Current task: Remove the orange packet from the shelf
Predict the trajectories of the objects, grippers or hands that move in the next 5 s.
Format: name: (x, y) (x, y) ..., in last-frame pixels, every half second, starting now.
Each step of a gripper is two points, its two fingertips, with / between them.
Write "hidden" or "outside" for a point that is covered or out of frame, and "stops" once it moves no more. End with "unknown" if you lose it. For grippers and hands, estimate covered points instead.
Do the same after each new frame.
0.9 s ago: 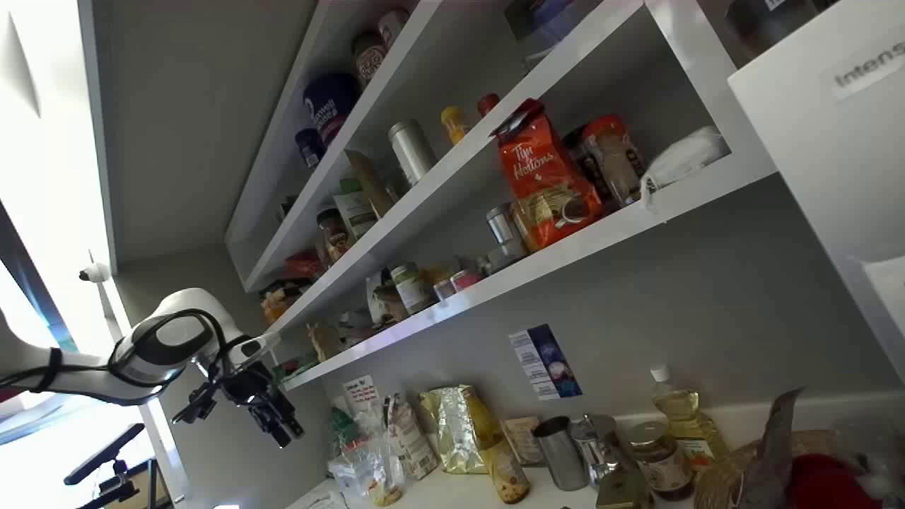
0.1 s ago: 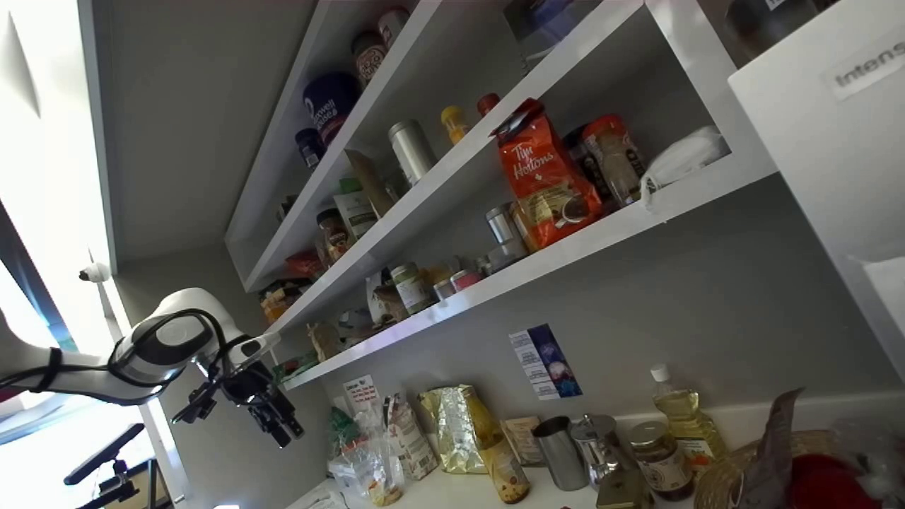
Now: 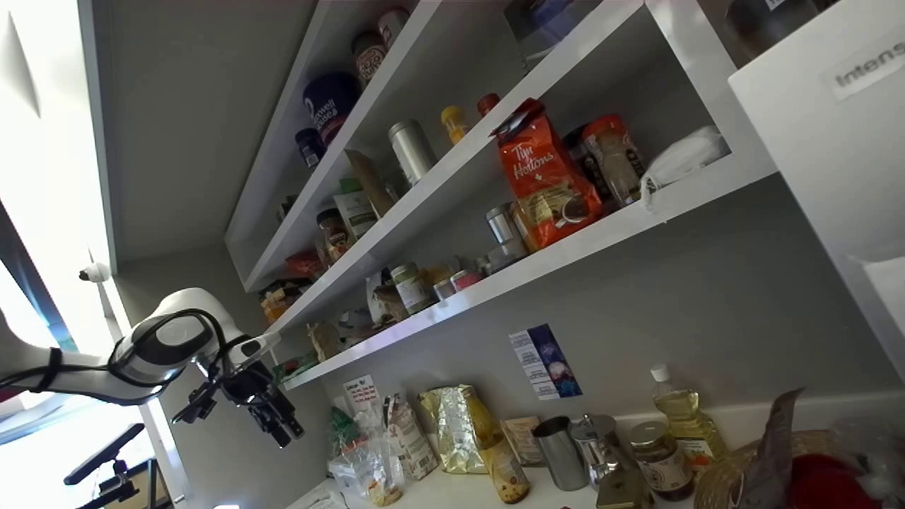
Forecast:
orange Tim Hortons coffee packet: (547, 178) (547, 178) (547, 178) (547, 178) (547, 178) (547, 178) (547, 178) (547, 178) (546, 179) (544, 181) (519, 212)
gripper: (303, 436)/(291, 444) (303, 436)/(291, 444) (307, 436)/(295, 442) (343, 417)/(343, 418) (364, 338)/(373, 352) (418, 267)/(420, 290) (465, 195)/(465, 228) (506, 168)/(500, 202) (526, 185)/(514, 214) (538, 191)/(531, 207) (536, 203)/(536, 204)

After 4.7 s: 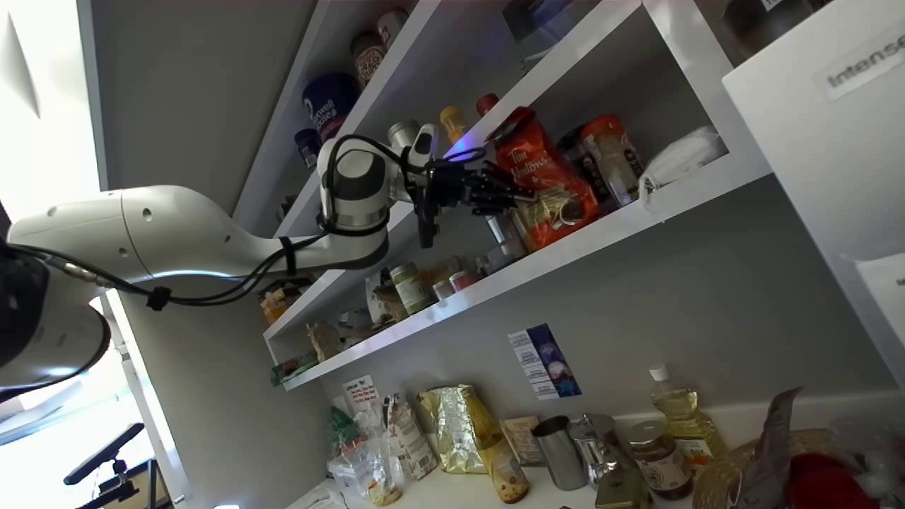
orange Tim Hortons coffee packet: (543, 181) (506, 227) (470, 274) (434, 320) (417, 376) (399, 431) (387, 471) (389, 469) (386, 476) (388, 482) (389, 486)
gripper: (539, 195)/(534, 206) (535, 204)/(535, 205) (489, 228)/(488, 229) (424, 338)/(424, 339) (383, 428)/(382, 428) (359, 480)/(359, 480) (384, 486)/(383, 486) (382, 480)/(381, 480) (379, 492)/(378, 493) (381, 495)/(372, 500) outside

